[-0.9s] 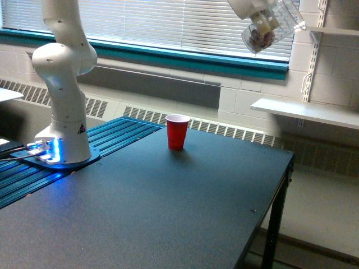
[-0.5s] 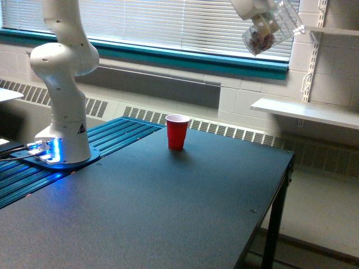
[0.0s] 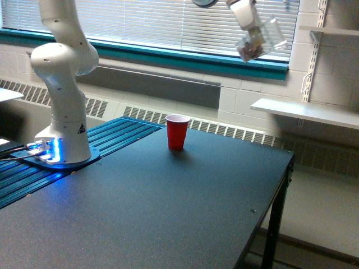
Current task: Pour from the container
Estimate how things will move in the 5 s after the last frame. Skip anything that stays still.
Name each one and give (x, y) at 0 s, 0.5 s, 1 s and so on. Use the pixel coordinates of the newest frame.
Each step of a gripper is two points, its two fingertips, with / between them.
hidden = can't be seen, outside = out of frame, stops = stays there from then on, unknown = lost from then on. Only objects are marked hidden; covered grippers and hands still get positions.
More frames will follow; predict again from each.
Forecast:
clear plastic container: (261, 40) (245, 48) (230, 63) (214, 70) (201, 67) (191, 68) (180, 73) (168, 81) (168, 80) (169, 81) (166, 84)
small reddish-brown pieces: (251, 51) (233, 57) (220, 68) (206, 73) (193, 70) (182, 70) (172, 75) (163, 80) (162, 80) (163, 80) (162, 84)
gripper: (260, 45)/(260, 45) (240, 53)/(241, 52) (229, 67)/(230, 66) (212, 75)/(213, 74) (199, 69)/(200, 68) (188, 70)/(189, 69) (180, 72)/(181, 71) (167, 80)/(168, 79) (165, 80)/(167, 79) (166, 80)/(168, 79) (163, 82)/(165, 82)

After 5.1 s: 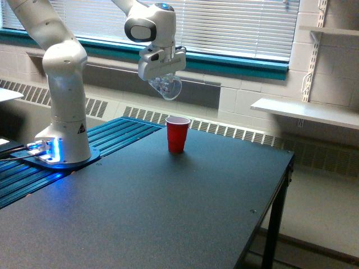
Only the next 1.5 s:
small reddish-brown pieces: (162, 85) (163, 86) (168, 95) hidden

